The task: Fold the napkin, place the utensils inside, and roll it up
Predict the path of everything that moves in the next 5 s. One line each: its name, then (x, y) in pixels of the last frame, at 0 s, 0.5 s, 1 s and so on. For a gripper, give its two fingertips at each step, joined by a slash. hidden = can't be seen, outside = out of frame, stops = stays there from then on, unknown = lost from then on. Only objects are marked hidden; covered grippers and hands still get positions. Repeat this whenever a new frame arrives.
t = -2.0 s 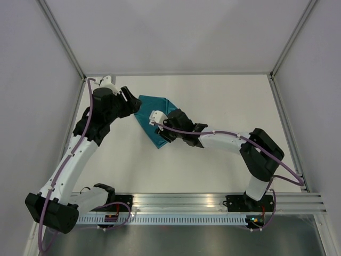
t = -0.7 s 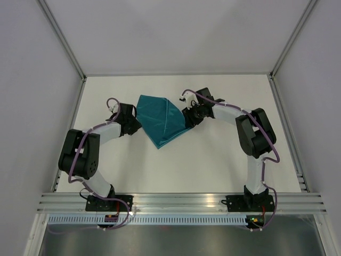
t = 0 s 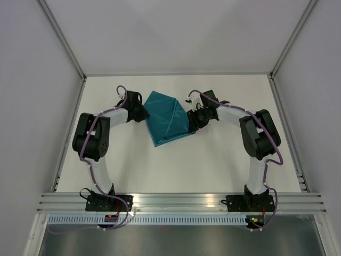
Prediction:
teal cloth napkin: (168, 119) (174, 118) stops
robot's left gripper: (146, 117)/(149, 115) (158, 112)/(162, 110) (162, 112)/(166, 110) (151, 106)/(158, 104) (149, 102)/(156, 99) (148, 105)/(156, 103) (146, 115)/(154, 113) (143, 116)/(151, 115) (132, 109)/(142, 106) (128, 103)/(139, 100) (128, 102)/(139, 100)
robot's right gripper: (189, 130)/(194, 127) (190, 136)/(194, 134) (191, 137)/(195, 136) (193, 133)/(198, 131) (202, 123)/(208, 120) (204, 120)/(210, 116) (204, 121)/(211, 117) (199, 130)/(204, 124) (184, 141)/(187, 133) (174, 141)/(177, 132) (173, 141)/(175, 133)

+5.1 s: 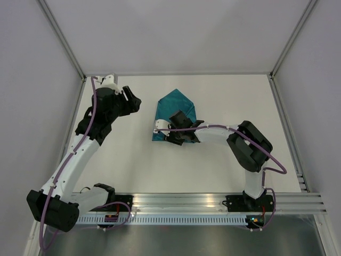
teal cloth napkin: (175, 118) (176, 119) (179, 120) (186, 122) (191, 125) (195, 127) (198, 129) (200, 130) (201, 130) (199, 130) (198, 131)
robot's left gripper: (129, 103)/(140, 100) (132, 104)/(142, 102) (138, 108)/(147, 108) (153, 120)/(162, 125) (170, 127)/(178, 138) (184, 133)/(189, 146) (188, 138)/(189, 153) (192, 141)/(192, 151) (194, 150)/(194, 150) (195, 151)/(195, 151) (195, 153)/(195, 153)
robot's right gripper: (174, 140)/(175, 133) (174, 139)/(174, 138) (179, 139)/(179, 139) (185, 143)/(185, 143) (188, 147)/(188, 147) (192, 149)/(192, 149) (195, 150)/(195, 150) (196, 150)/(196, 150) (197, 150)/(197, 150) (201, 146)/(202, 142) (213, 144)/(215, 138)

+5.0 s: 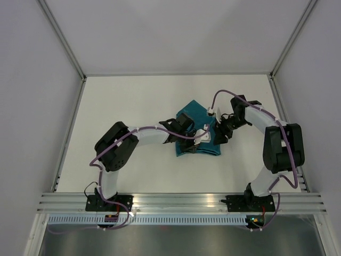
teal cloth napkin: (198, 131) (197, 133) (195, 134) (195, 134) (194, 134) (194, 134) (195, 134) (198, 135) (203, 137) stops
robot's left gripper: (195, 153)/(195, 153) (194, 154)/(194, 154) (194, 157)/(194, 157) (194, 157)/(194, 157) (193, 156)/(193, 156) (193, 155)/(193, 155) (192, 146)/(193, 146) (181, 134)/(183, 136) (191, 140)/(193, 145) (197, 151)/(198, 159) (204, 154)/(204, 162)
robot's right gripper: (213, 144)/(215, 138) (214, 143)/(217, 134) (203, 154)/(204, 144) (198, 162)/(197, 151) (196, 157)/(196, 151) (196, 157)/(195, 156) (197, 156)/(197, 155) (200, 157)/(200, 156) (203, 157)/(203, 157) stops

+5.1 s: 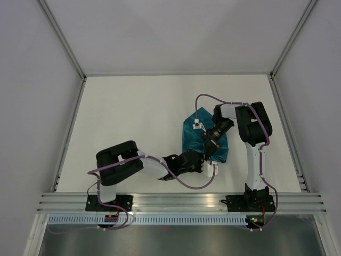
teal cloth napkin: (205, 138) (206, 138) (206, 138) (206, 138) (205, 138) (205, 139) (203, 141) (200, 145) stops
robot's left gripper: (204, 154)/(204, 161) (205, 154)/(205, 160) (204, 154)/(204, 160) (205, 158)/(205, 160) (206, 160)/(206, 160) (206, 160)/(206, 160) (204, 163)/(204, 163) (202, 165)/(202, 165) (202, 165)/(202, 165) (202, 165)/(202, 165) (199, 157)/(200, 158)
robot's right gripper: (205, 158)/(205, 158) (205, 158)/(205, 158) (205, 158)/(205, 158) (206, 159)/(206, 158) (207, 159)/(207, 158) (215, 141)/(215, 137) (222, 152)/(224, 144) (212, 162)/(212, 151) (207, 170)/(206, 158) (204, 165)/(204, 161) (203, 163)/(203, 162)

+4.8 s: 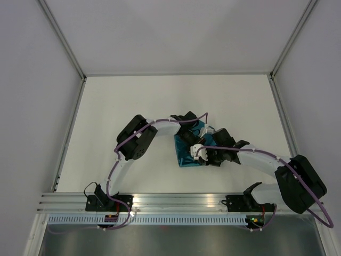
robot's left gripper: (201, 164)/(201, 164) (193, 145)/(195, 145) (183, 136)/(185, 138) (194, 147)/(197, 153) (198, 157)/(199, 165) (201, 158)/(202, 164) (203, 161)/(203, 162) (204, 161)/(204, 162) (203, 160)/(204, 161) (203, 162)/(203, 163) (202, 165)/(202, 165)
robot's right gripper: (204, 164)/(204, 162) (203, 163)/(203, 162) (203, 161)/(203, 161) (203, 161)/(203, 160) (203, 161)/(203, 161) (204, 162)/(204, 161) (204, 163)/(204, 162) (207, 150)/(209, 144) (217, 142)/(220, 135) (212, 163)/(213, 152) (208, 169)/(208, 159)

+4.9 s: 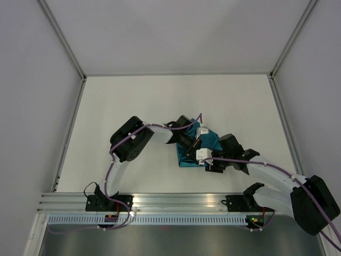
robot's left gripper: (202, 165)/(202, 165) (201, 164)/(201, 165) (197, 152)/(198, 153) (183, 133)/(185, 135) (192, 146)/(195, 152) (196, 155)/(198, 165) (200, 156)/(201, 162) (203, 162)/(203, 162) (203, 161)/(203, 161) (202, 160)/(202, 160) (200, 164)/(200, 164)
robot's right gripper: (208, 168)/(208, 158) (206, 164)/(206, 162) (204, 163)/(204, 161) (204, 161)/(204, 160) (204, 160)/(204, 160) (204, 160)/(204, 160) (205, 160)/(205, 160) (206, 161)/(206, 160) (213, 145)/(214, 141) (216, 157)/(218, 148) (208, 166)/(208, 156)

